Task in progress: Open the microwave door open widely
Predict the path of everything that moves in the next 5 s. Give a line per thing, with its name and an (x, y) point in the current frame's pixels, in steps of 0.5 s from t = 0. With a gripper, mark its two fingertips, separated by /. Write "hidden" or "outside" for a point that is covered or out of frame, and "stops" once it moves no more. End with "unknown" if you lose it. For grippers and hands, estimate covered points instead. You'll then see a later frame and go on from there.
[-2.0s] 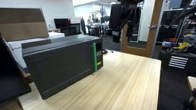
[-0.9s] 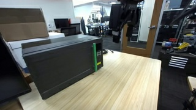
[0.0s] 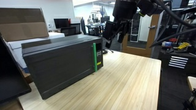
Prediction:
black robot gripper: (107, 48)/(120, 42) (106, 51)/(116, 46) (102, 55)/(111, 49) (94, 56)/(103, 51) (89, 57)/(98, 52) (90, 59)/(98, 54) (92, 57)/(97, 54) (93, 57)/(96, 55) (93, 57)/(96, 55) (93, 57)/(96, 55) (94, 58)/(97, 56)

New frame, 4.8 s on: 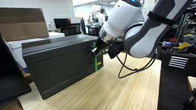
black microwave door with green handle: (62, 66) (64, 68) (64, 68) (64, 68) (64, 68) (64, 68) (64, 68) (64, 68) (64, 68) (66, 71) (70, 75)
black robot gripper: (93, 57)/(96, 55) (97, 60)/(100, 58) (102, 63)/(106, 59) (103, 62)/(113, 55) (96, 51)/(108, 47) (89, 40)/(103, 39) (89, 36)/(97, 36) (91, 38)/(94, 37) (92, 41)/(93, 40) (94, 46)/(96, 45) (98, 53)/(100, 52)

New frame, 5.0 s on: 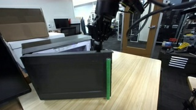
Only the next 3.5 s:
black microwave door with green handle: (70, 75) (70, 82) (70, 82) (70, 82) (67, 85) (63, 88) (61, 90) (61, 90)
black robot gripper: (98, 53)/(100, 52) (104, 61)/(106, 59) (111, 44)/(113, 42) (97, 42)/(99, 41) (91, 58)/(94, 56) (88, 78)/(91, 76) (93, 66)/(95, 64) (102, 50)/(107, 48)

